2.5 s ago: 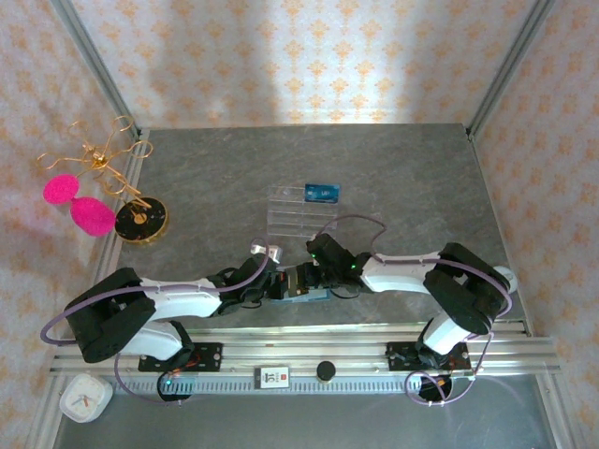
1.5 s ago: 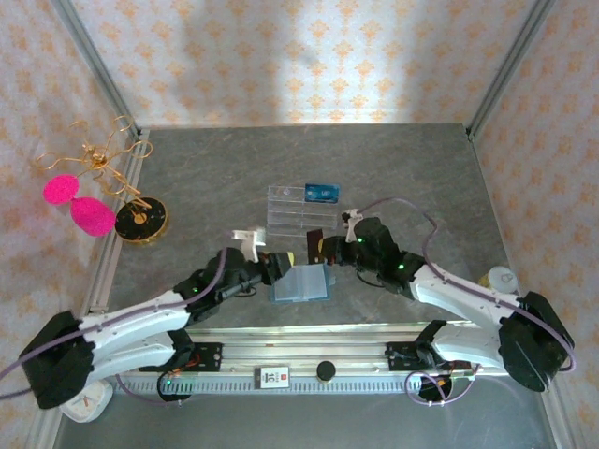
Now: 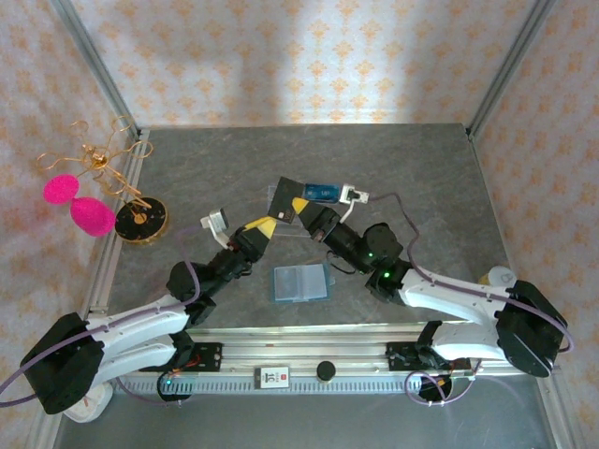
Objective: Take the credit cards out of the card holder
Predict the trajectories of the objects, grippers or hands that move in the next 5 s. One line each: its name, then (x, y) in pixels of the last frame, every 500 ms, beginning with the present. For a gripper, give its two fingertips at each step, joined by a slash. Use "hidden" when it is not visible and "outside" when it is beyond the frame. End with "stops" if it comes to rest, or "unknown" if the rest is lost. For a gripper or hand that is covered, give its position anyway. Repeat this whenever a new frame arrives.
black credit card: (285, 199) (284, 202) (305, 193) (314, 194) (318, 195) (323, 197) (326, 199) (325, 199) stops
robot's left gripper: (274, 218)/(274, 221) (279, 215)/(279, 216) (296, 198)/(296, 199) (305, 197)/(305, 197) (308, 194)/(308, 194) (316, 200)/(316, 200) (319, 201)/(319, 201) (318, 200)/(318, 201) (318, 199)/(318, 199) (314, 192)/(317, 198) (297, 158)/(310, 170)
robot's right gripper: (296, 201)/(296, 201) (288, 206)/(288, 206) (348, 203)/(350, 203) (368, 215)/(371, 216) (372, 211)/(374, 212) (372, 208)/(374, 209) (373, 208)/(375, 209) (373, 208)/(376, 209) (373, 206)/(376, 208) (372, 206)/(375, 208) (343, 220)/(354, 223)

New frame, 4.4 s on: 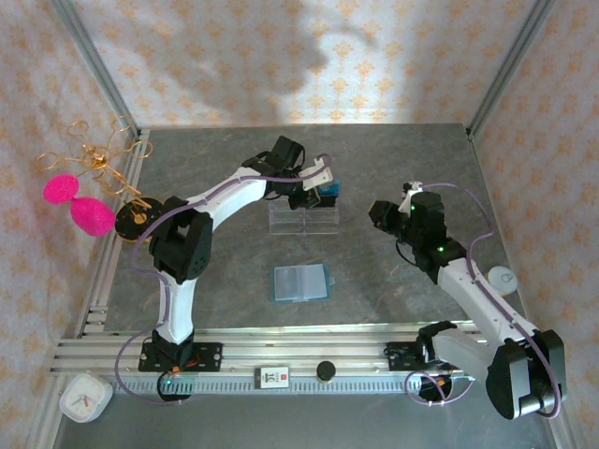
robot's left gripper: (315, 193)/(317, 199) (306, 163)/(316, 174) (260, 208)/(275, 209) (239, 240)/(252, 237) (248, 252)/(259, 250) (277, 273)/(277, 273) (299, 282)/(302, 282) (289, 256)/(290, 256) (271, 282)/(271, 282) stops
robot's right gripper: (372, 206)/(375, 208) (355, 212)/(366, 215) (295, 267)/(307, 263) (279, 278)/(291, 272) (288, 276)/(288, 276) (288, 277)/(288, 277) (307, 261)/(317, 261) (311, 263)/(319, 263) (282, 281)/(289, 280) (283, 285)/(289, 284) (290, 279)/(298, 278)

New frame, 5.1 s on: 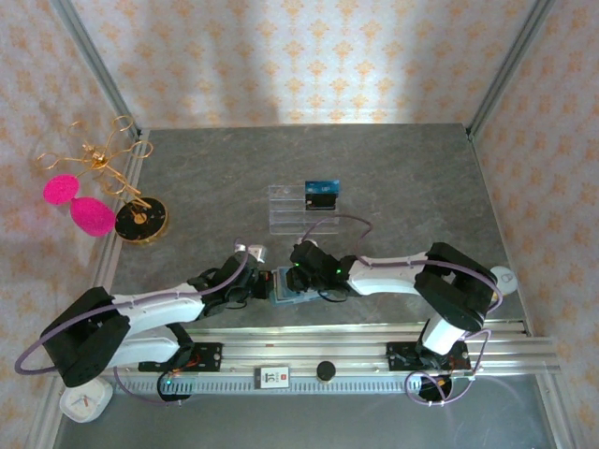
blue credit card: (289, 283) (291, 283) (292, 283) (295, 282) (299, 282) stops
robot's left gripper: (273, 279)/(273, 279) (283, 277)/(283, 277) (279, 281)/(279, 281) (280, 280)/(280, 280) (277, 281)/(277, 281) (289, 279)/(289, 279) stops
robot's right gripper: (291, 279)/(299, 277) (291, 274)/(299, 273) (294, 278)/(300, 278) (300, 278)/(300, 278) (310, 278)/(310, 278) (310, 278)/(310, 278) (309, 279)/(309, 279) (308, 281)/(311, 281) (317, 281)/(317, 281) (325, 282)/(325, 282) (312, 279)/(319, 280)

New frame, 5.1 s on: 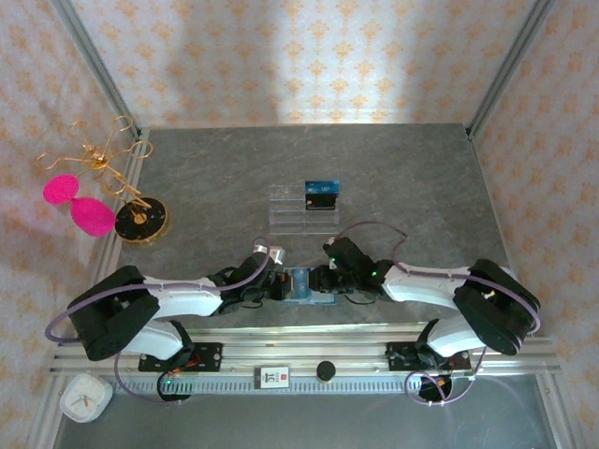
blue credit card: (301, 283) (302, 283) (306, 271) (309, 259) (300, 250) (295, 247) (292, 244) (289, 238) (287, 232) (284, 226) (283, 225)
robot's left gripper: (291, 282)/(291, 282) (293, 280)/(293, 280) (293, 281)/(293, 281) (289, 262)/(295, 263) (282, 252)/(289, 255) (279, 248)/(282, 251) (283, 248)/(283, 250) (282, 249)/(283, 250) (284, 248)/(284, 248) (277, 233)/(277, 233) (278, 233)/(278, 233)
robot's right gripper: (310, 281)/(317, 282) (309, 283)/(310, 283) (324, 282)/(324, 282) (326, 265)/(326, 265) (308, 251)/(308, 251) (303, 249)/(303, 249) (302, 246)/(302, 246) (302, 246)/(302, 246) (311, 224)/(320, 223) (301, 227)/(310, 223) (292, 229)/(296, 226)

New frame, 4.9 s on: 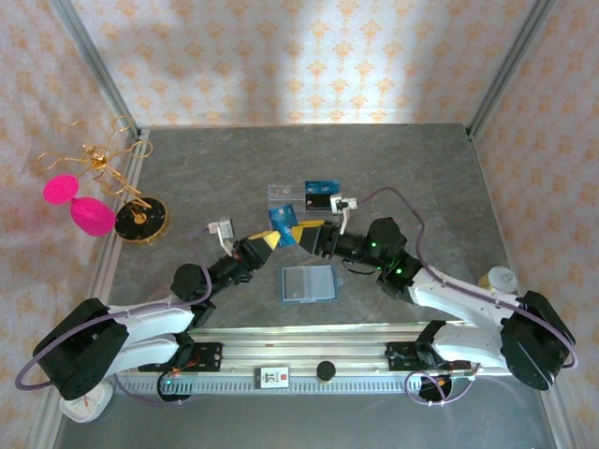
blue credit card: (284, 225) (283, 224) (291, 210) (301, 196) (312, 181) (316, 174) (321, 181) (322, 182) (322, 185) stops
robot's left gripper: (278, 233)/(278, 233) (278, 232)/(278, 232) (276, 229)/(276, 235) (265, 231)/(271, 237) (258, 227)/(270, 231) (247, 221)/(261, 223) (245, 221)/(259, 221) (244, 221)/(257, 221) (245, 223)/(257, 222) (244, 224)/(257, 223) (241, 230)/(250, 228)
robot's right gripper: (293, 230)/(298, 226) (293, 228)/(296, 226) (302, 214)/(302, 214) (313, 181)/(313, 181) (325, 178)/(325, 178) (322, 172)/(322, 172) (325, 177)/(325, 177) (327, 178)/(327, 178) (329, 185)/(329, 183) (321, 180)/(324, 171) (308, 182)/(316, 178)

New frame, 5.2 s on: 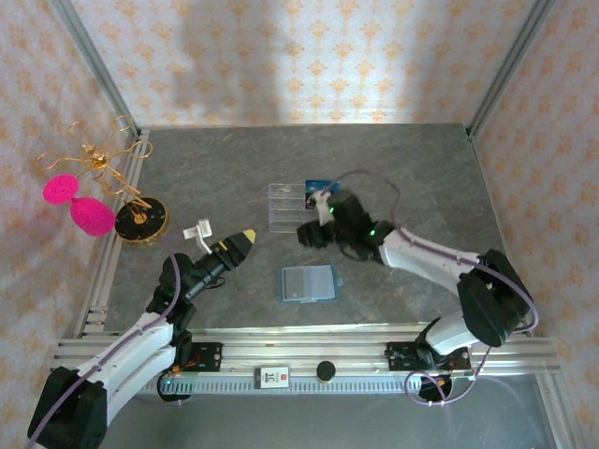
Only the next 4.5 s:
robot's left gripper: (243, 236)/(253, 232) (242, 247)/(253, 241) (245, 251)/(255, 246) (268, 270)/(268, 270) (299, 278)/(299, 278) (285, 252)/(291, 251) (254, 258)/(263, 255) (255, 261)/(263, 259) (273, 275)/(273, 275) (295, 280)/(295, 280)
robot's right gripper: (299, 231)/(309, 228) (289, 282)/(299, 276) (293, 283)/(295, 282) (291, 276)/(291, 276) (304, 261)/(313, 260) (317, 271)/(327, 269) (281, 282)/(291, 277) (286, 283)/(286, 283) (288, 280)/(288, 280) (295, 270)/(306, 268)

